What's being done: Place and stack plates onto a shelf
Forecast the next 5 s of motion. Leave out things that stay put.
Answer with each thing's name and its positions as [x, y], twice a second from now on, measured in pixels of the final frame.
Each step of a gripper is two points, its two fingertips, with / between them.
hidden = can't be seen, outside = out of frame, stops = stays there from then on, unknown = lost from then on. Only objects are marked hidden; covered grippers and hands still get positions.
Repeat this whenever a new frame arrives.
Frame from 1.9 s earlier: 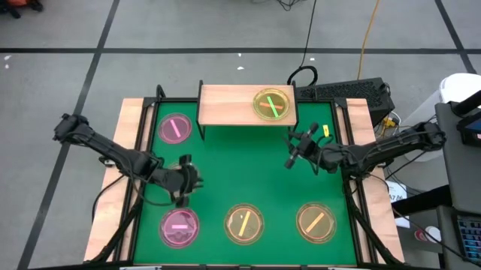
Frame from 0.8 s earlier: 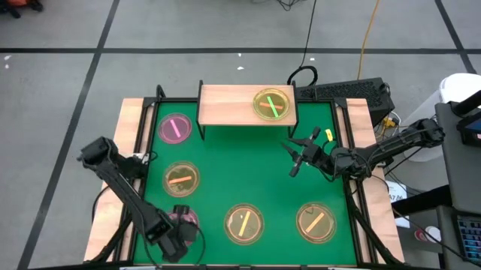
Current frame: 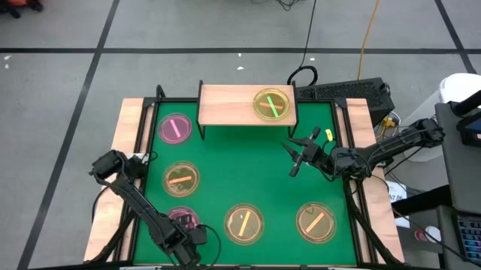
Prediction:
pink plate with pink tape: [180, 227] [177, 218] [177, 217] [177, 217] [177, 218] [179, 219] [193, 212] [216, 184] [239, 141] [256, 122] [272, 103]
robot's left gripper: [193, 243]/[194, 248] [188, 236]/[189, 240] [184, 237]/[185, 241] [183, 233]/[184, 237] [185, 235]/[186, 239] [182, 235]/[182, 236] [191, 236]/[191, 237] [212, 205]/[212, 206] [233, 153]/[233, 153] [258, 123]/[258, 123] [261, 117]/[261, 118]

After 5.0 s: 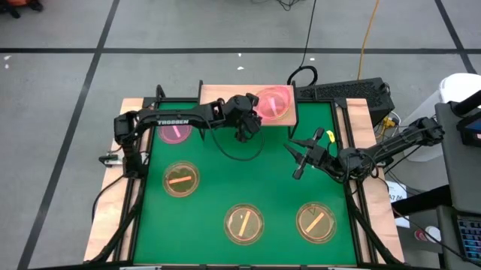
robot's left gripper: [261, 117]/[261, 118] [262, 116]/[261, 118] [259, 111]/[259, 113] [250, 110]/[250, 113] [223, 136]/[223, 139] [210, 155]/[211, 158] stops
robot's right gripper: [284, 143]/[287, 139] [284, 143]/[287, 139] [284, 143]/[287, 139] [284, 144]/[286, 139] [284, 144]/[286, 140] [279, 146]/[281, 142] [269, 165]/[269, 161] [258, 181]/[258, 178] [250, 199]/[250, 196] [246, 208]/[246, 205] [248, 210]/[248, 209]

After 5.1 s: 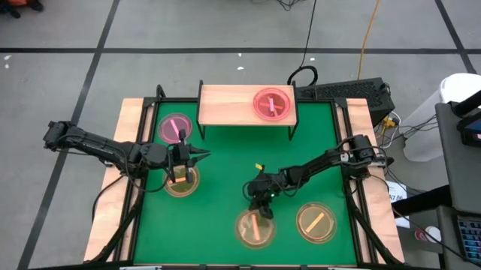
orange plate with orange tape: [255, 228] [238, 195] [226, 140] [229, 100] [226, 104] [226, 109] stops
robot's left gripper: [210, 152]/[211, 154] [210, 152]/[211, 154] [211, 151]/[211, 154] [211, 151]/[211, 154] [211, 151]/[211, 153] [210, 149]/[211, 152] [209, 148]/[210, 151] [201, 143]/[202, 145] [183, 140]/[184, 142] stops
robot's right gripper: [248, 211]/[248, 210] [239, 193]/[239, 193] [231, 121]/[231, 121] [241, 87]/[241, 87] [237, 91]/[237, 90] [235, 91]/[238, 88] [245, 116]/[246, 112] [246, 140]/[247, 135] [246, 149]/[246, 143] stops

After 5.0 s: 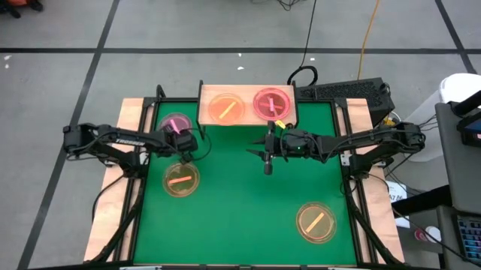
pink plate with pink tape: [174, 128] [175, 127] [174, 127] [180, 118] [186, 109] [198, 102] [216, 103] [225, 107] stops
robot's left gripper: [181, 141]/[182, 143] [182, 140]/[183, 141] [183, 140]/[183, 141] [183, 137]/[183, 137] [187, 123]/[187, 123] [204, 115]/[204, 115] [220, 122]/[220, 122] [227, 128]/[227, 128] [224, 120]/[224, 120] stops

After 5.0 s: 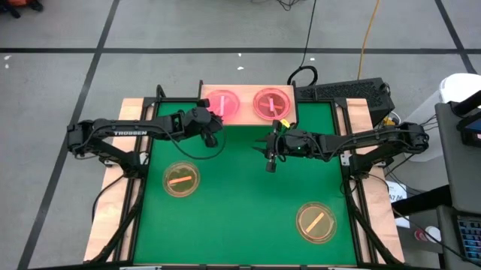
orange plate with orange tape: [316, 223] [316, 223] [316, 223] [316, 223] [316, 223] [313, 217] [313, 217] [313, 217] [312, 216] [296, 206] [269, 189]
robot's left gripper: [222, 117]/[222, 120] [217, 109]/[218, 113] [208, 129]/[209, 133] [208, 147]/[209, 151] stops
robot's right gripper: [251, 147]/[252, 142] [251, 147]/[252, 142] [262, 150]/[263, 145] [280, 174]/[280, 170] [301, 205]/[300, 201] [305, 208]/[304, 205] [301, 204]/[301, 200] [303, 199]/[303, 195] [307, 199]/[307, 195] [305, 200]/[305, 200] [274, 171]/[274, 171]

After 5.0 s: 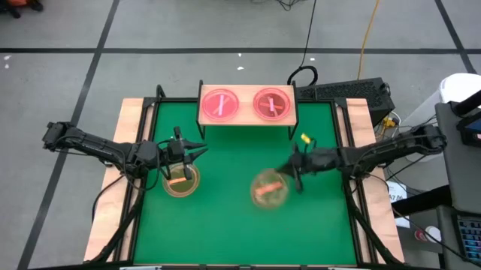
orange plate with orange tape: [269, 189] [251, 154] [233, 119] [222, 98] [220, 105] stops
robot's left gripper: [208, 145]/[209, 149] [208, 143]/[209, 147] [207, 141]/[209, 145] [207, 141]/[209, 145] [207, 141]/[209, 145] [207, 144]/[208, 148] [203, 154]/[204, 158] [197, 182]/[197, 185] [185, 193]/[185, 197] stops
robot's right gripper: [274, 171]/[274, 171] [271, 99]/[271, 99] [237, 82]/[237, 82] [235, 84]/[235, 84] [233, 84]/[236, 81] [246, 112]/[248, 107] [278, 135]/[279, 130] stops

